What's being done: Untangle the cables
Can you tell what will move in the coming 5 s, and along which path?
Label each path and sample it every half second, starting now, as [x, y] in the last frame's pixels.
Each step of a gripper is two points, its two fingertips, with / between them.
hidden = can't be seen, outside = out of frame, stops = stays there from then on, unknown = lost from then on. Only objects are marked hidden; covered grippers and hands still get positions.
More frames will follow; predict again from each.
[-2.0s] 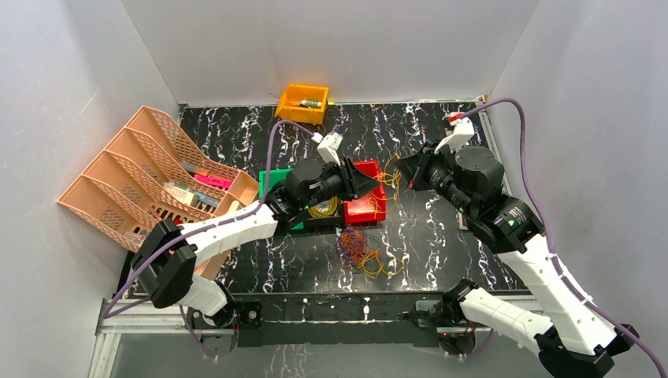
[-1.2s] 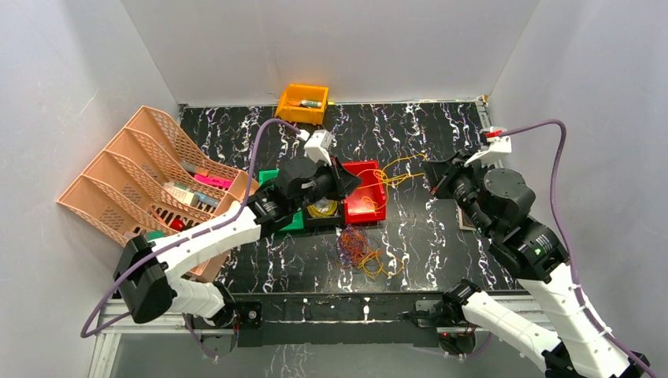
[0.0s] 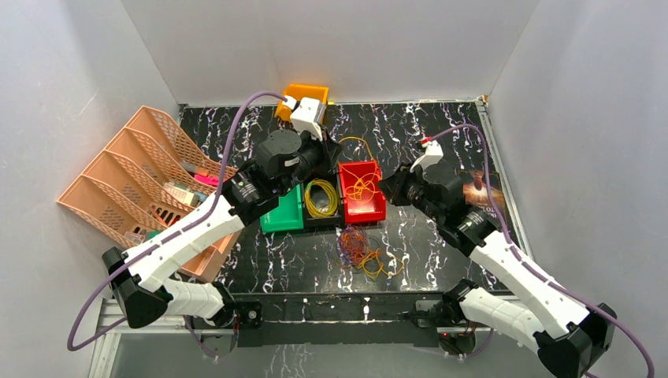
thin yellow cable: [359, 176] [347, 175] [347, 166] [333, 173] [321, 185] [321, 194] [322, 197] stops
robot's left gripper: [342, 144]/[344, 145] [341, 142]/[343, 142] [330, 128]/[332, 129] [318, 138]/[320, 138] [304, 153]/[306, 153] [312, 166]/[313, 166] [315, 183]/[317, 183] [324, 187]/[325, 187] [318, 192]/[321, 192] [311, 184]/[326, 187] [306, 174]/[325, 178]
robot's right gripper: [378, 182]/[380, 182] [366, 184]/[373, 185] [370, 189]/[379, 189] [381, 192]/[391, 192] [383, 195]/[393, 195] stops

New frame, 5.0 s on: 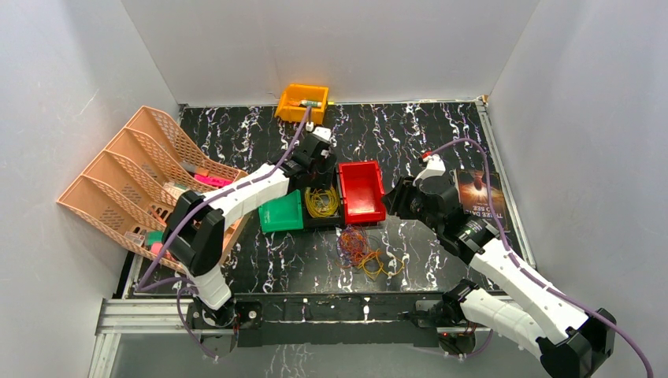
robot's left gripper: [306, 177]/[325, 181] [312, 175]/[325, 179] [316, 185]/[323, 188] [318, 186]/[320, 186] [317, 192]/[319, 193] [315, 194]/[317, 194] [310, 190]/[320, 194] [310, 181]/[325, 186] [308, 177]/[327, 182] [302, 186]/[322, 190] [293, 185]/[324, 190]
robot's right gripper: [382, 198]/[393, 198] [382, 198]/[394, 198] [382, 198]/[394, 198] [382, 198]/[394, 198] [382, 198]/[394, 198] [381, 199]/[392, 199] [381, 199]/[392, 199] [381, 202]/[392, 202] [374, 201]/[391, 201] [372, 184]/[389, 184] [372, 162]/[389, 162]

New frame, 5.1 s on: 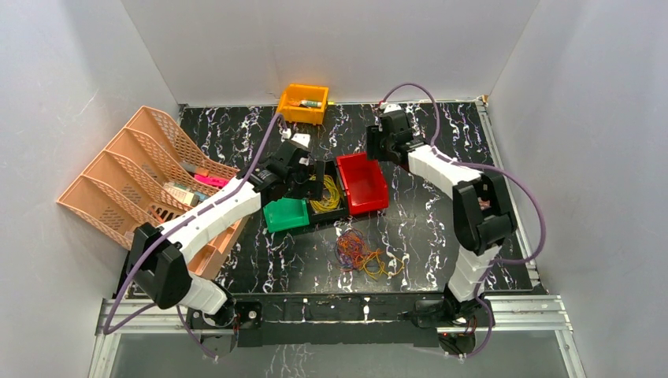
robot's left gripper: [288, 189]/[319, 192] [277, 181]/[310, 184] [274, 184]/[307, 186] [279, 183]/[312, 186] [281, 186]/[313, 189] stops
robot's right gripper: [369, 153]/[385, 152] [380, 177]/[398, 177] [374, 225]/[387, 225] [362, 243]/[371, 243] [359, 246]/[367, 246] [360, 248]/[364, 248] [362, 242]/[368, 241] [363, 247]/[370, 247] [359, 248]/[365, 247] [357, 247]/[361, 246] [358, 247]/[358, 247]

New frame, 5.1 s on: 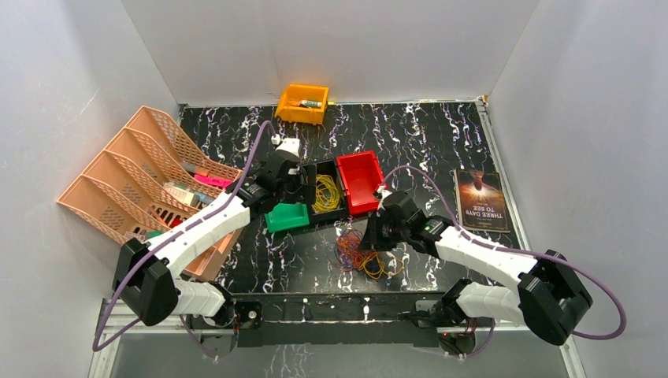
purple cable: [350, 251] [351, 244] [353, 238] [354, 235] [354, 235] [355, 234] [361, 223] [371, 209] [392, 174] [414, 138] [437, 112]
robot's left gripper: [281, 189]/[313, 192] [286, 185]/[316, 190] [304, 185]/[328, 198] [339, 197]/[360, 222] [347, 188]/[369, 216] [355, 196]/[374, 219] [357, 211]/[370, 224] [354, 221]/[366, 231] [348, 230]/[360, 238] stops
robot's right gripper: [358, 248]/[359, 248] [361, 225]/[361, 225] [361, 205]/[361, 205] [361, 204]/[361, 204] [357, 207]/[357, 207] [357, 204]/[357, 204] [370, 187]/[370, 187] [373, 164]/[373, 164] [395, 133]/[395, 133] [426, 99]/[426, 99] [442, 78]/[442, 78]

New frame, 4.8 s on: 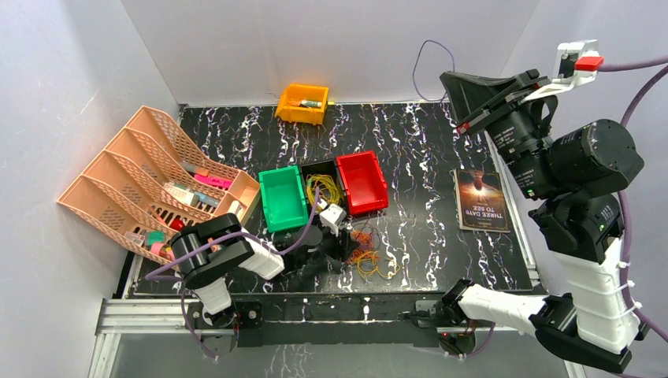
purple cable: [424, 121] [465, 94] [498, 78] [516, 78] [530, 96] [465, 89] [404, 89] [380, 109] [375, 129] [370, 146] [368, 165]
robot's left gripper: [349, 234]/[360, 242] [347, 236]/[358, 244] [347, 237]/[358, 245] [350, 241]/[354, 243] [351, 242]/[354, 244] [340, 222]/[355, 233] [315, 216]/[338, 228] [306, 221]/[331, 231] [306, 224]/[331, 234] [306, 221]/[333, 231] [310, 220]/[337, 230]
robot's right gripper: [447, 72]/[447, 72] [496, 36]/[496, 36] [549, 6]/[549, 6] outside outside [501, 1]/[501, 1] [403, 22]/[403, 22] [392, 52]/[392, 52] [395, 65]/[395, 65] [386, 109]/[386, 109] [386, 137]/[386, 137]

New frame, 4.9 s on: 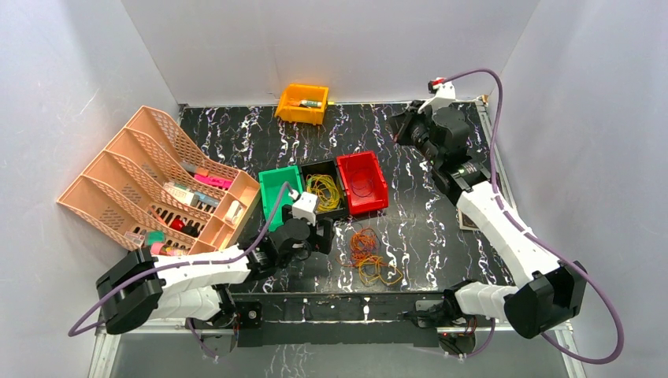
purple cable: [368, 163] [364, 174] [362, 183] stops
robot's left gripper: [307, 222]/[334, 232] [309, 221]/[336, 231] [308, 222]/[335, 232] [307, 223]/[335, 232] [306, 224]/[334, 233] [305, 223]/[333, 232] [308, 219]/[338, 229] [328, 226]/[350, 238] [342, 224]/[353, 230] [346, 225]/[356, 231] [350, 226]/[352, 227]
robot's right gripper: [390, 118]/[390, 118] [382, 148]/[382, 148] [364, 172]/[364, 172] [367, 181]/[367, 181] [353, 183]/[353, 183] [356, 175]/[359, 175] [362, 164]/[369, 163] [377, 201]/[384, 199] [381, 219]/[387, 218] stops

